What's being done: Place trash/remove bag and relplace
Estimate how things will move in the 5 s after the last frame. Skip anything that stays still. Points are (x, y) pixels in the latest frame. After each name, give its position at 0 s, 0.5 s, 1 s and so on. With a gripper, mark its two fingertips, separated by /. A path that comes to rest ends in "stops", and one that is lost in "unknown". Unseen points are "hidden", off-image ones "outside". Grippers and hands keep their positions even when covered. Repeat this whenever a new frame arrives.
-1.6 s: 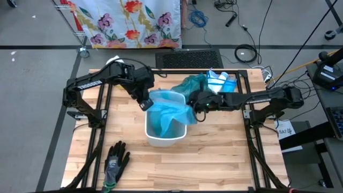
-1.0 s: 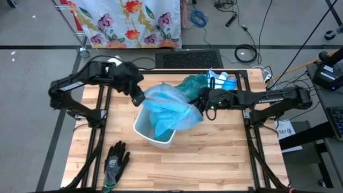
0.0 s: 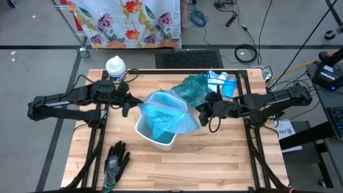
blue plastic trash bag: (167, 113) (167, 113) (168, 113) (167, 113) (166, 113) (165, 113) (164, 114) (162, 115) stops
robot's left gripper: (144, 103)/(144, 103) (141, 103)/(141, 104) (140, 105)/(141, 110) (138, 98)/(139, 103) (132, 91)/(134, 96) (132, 94)/(132, 98) (131, 98)/(132, 102) (131, 98)/(132, 103) (129, 98)/(129, 103) (129, 100)/(128, 105) (138, 109)/(136, 115)
robot's right gripper: (195, 108)/(195, 108) (200, 108)/(200, 108) (201, 111)/(201, 111) (203, 111)/(203, 111) (199, 111)/(200, 111) (186, 107)/(188, 103) (183, 115)/(185, 112) (165, 121)/(166, 118) (145, 138)/(145, 135) (144, 146)/(144, 144) (146, 146)/(146, 145)

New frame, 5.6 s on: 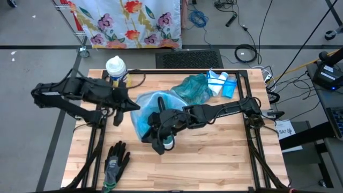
white plastic trash bin: (160, 121) (160, 121) (160, 121) (160, 121) (160, 121) (160, 121) (160, 121) (160, 121) (160, 118) (160, 114) (160, 114)
robot's left gripper: (140, 108)/(140, 108) (134, 118)/(134, 118) (137, 117)/(137, 117) (140, 127)/(140, 127) (138, 128)/(138, 128) (134, 123)/(134, 123) (135, 128)/(135, 128) (134, 132)/(134, 132) (138, 135)/(138, 135) (142, 132)/(142, 132) (136, 128)/(136, 128)
robot's right gripper: (142, 140)/(143, 138) (141, 140)/(141, 138) (139, 139)/(139, 138) (138, 144)/(138, 140) (154, 132)/(155, 128) (163, 131)/(163, 131) (167, 136)/(167, 136) (168, 145)/(169, 145) (167, 142)/(167, 142) (167, 142)/(167, 142) (180, 142)/(180, 142)

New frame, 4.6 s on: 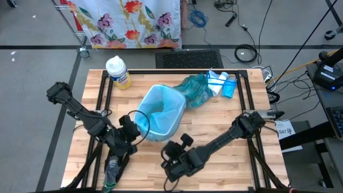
robot's left gripper: (142, 134)/(142, 134) (134, 124)/(134, 124) (130, 120)/(130, 120) (128, 115)/(128, 115) (129, 104)/(129, 104) (129, 98)/(129, 98) (138, 106)/(138, 106) (139, 109)/(139, 109) (140, 102)/(140, 102) (147, 113)/(147, 113) (144, 105)/(144, 105)
robot's right gripper: (168, 145)/(168, 145) (184, 139)/(184, 139) (182, 151)/(182, 151) (203, 117)/(203, 117) (189, 101)/(189, 101) (184, 96)/(184, 96) (183, 104)/(183, 104) (186, 106)/(186, 106) (184, 107)/(184, 107) (178, 115)/(178, 115) (184, 111)/(184, 111)

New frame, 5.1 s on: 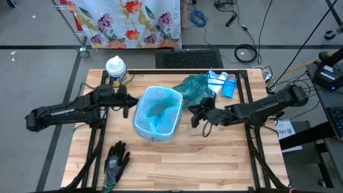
blue plastic trash bag: (158, 114) (158, 114) (158, 114) (158, 114) (158, 115) (159, 115) (160, 115) (163, 116) stops
white plastic trash bin: (158, 114) (158, 114) (158, 114) (158, 114) (159, 115) (159, 115) (160, 115) (163, 116) (166, 117) stops
robot's left gripper: (142, 102)/(142, 102) (139, 104)/(139, 104) (145, 116)/(145, 116) (139, 100)/(139, 100) (140, 112)/(140, 112) (140, 107)/(140, 107) (143, 114)/(143, 114) (151, 125)/(151, 125) (147, 119)/(147, 119) (142, 113)/(141, 114) (136, 111)/(136, 112)
robot's right gripper: (187, 108)/(187, 108) (184, 110)/(184, 110) (180, 115)/(180, 115) (181, 114)/(181, 114) (180, 115)/(180, 115) (180, 116)/(180, 116) (180, 114)/(180, 114) (183, 115)/(183, 115) (190, 112)/(190, 112) (197, 109)/(197, 109) (201, 113)/(201, 113)

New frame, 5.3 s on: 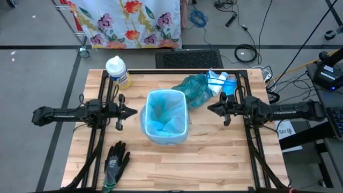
robot's right gripper: (207, 107)/(207, 107) (209, 108)/(209, 108) (209, 112)/(209, 112) (213, 112)/(213, 112) (214, 113)/(214, 113) (213, 106)/(213, 106) (212, 112)/(212, 112) (211, 115)/(211, 115) (211, 118)/(211, 118) stops

